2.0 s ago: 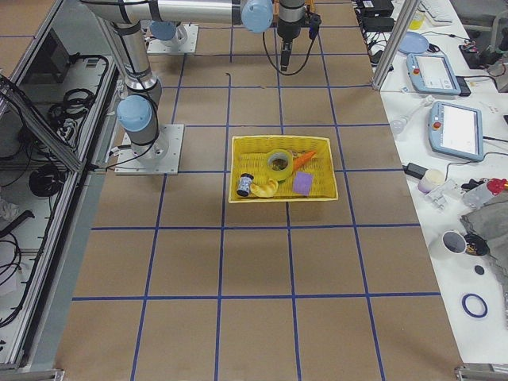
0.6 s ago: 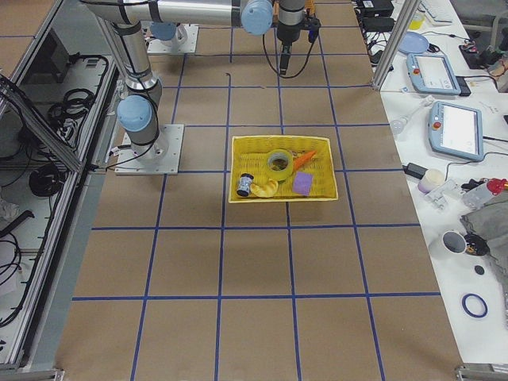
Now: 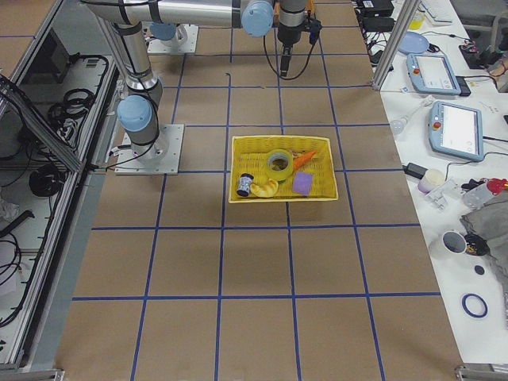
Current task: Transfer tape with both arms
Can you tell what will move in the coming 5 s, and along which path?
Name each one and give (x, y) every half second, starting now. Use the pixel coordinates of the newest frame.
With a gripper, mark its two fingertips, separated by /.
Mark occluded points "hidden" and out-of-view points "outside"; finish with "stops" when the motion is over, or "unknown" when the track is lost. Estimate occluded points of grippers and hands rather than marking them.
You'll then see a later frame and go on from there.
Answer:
yellow tape roll: (279, 164) (279, 164) (279, 164) (279, 164) (279, 164) (279, 164) (283, 145) (288, 122) (279, 104) (266, 86) (255, 72)
robot's right gripper: (286, 60)/(283, 76) (288, 64)/(284, 80) (292, 101)/(289, 120) (287, 140)/(280, 157) (286, 148)/(278, 164) (285, 154)/(280, 163) (289, 152)/(287, 156) (296, 115)/(294, 118) (285, 82)/(282, 84) (272, 70)/(269, 72) (262, 64)/(260, 66)

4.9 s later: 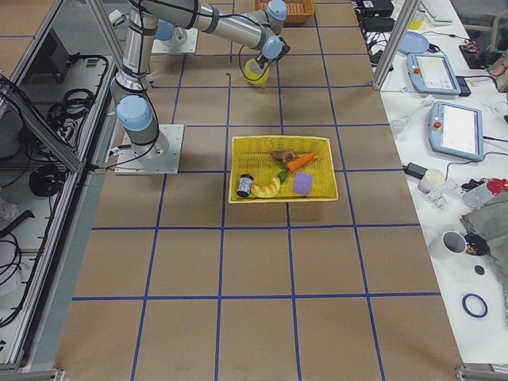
yellow tape roll: (256, 72) (253, 72) (252, 71) (252, 71) (252, 71) (252, 71) (252, 71) (255, 66) (260, 52) (266, 38) hidden
robot's left gripper: outside outside/(265, 0) outside/(265, 1) (259, 5)/(260, 13) (256, 28)/(256, 37) (257, 44)/(257, 53) (255, 55)/(255, 65) (252, 64)/(253, 68) (257, 59)/(257, 62) (267, 35)/(267, 37) (272, 9)/(272, 11)
robot's right gripper: (264, 65)/(261, 67) (259, 60)/(255, 64) (274, 57)/(263, 68) (289, 71)/(282, 85) (295, 85)/(290, 101) (292, 85)/(288, 101) (291, 82)/(287, 98) (290, 75)/(287, 92) stops

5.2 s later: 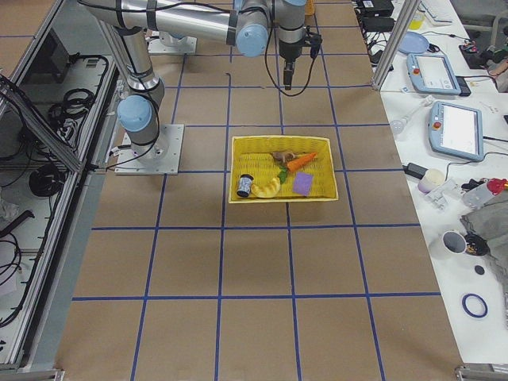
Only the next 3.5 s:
robot's left gripper: (272, 0)/(272, 2) outside outside/(281, 1) outside outside outside outside/(269, 2) outside/(266, 2)
robot's right gripper: (291, 73)/(288, 89) (291, 73)/(288, 90) (291, 73)/(288, 89) (291, 73)/(288, 89) (287, 70)/(286, 87) (276, 65)/(276, 82) (276, 69)/(276, 85) (276, 70)/(276, 87)

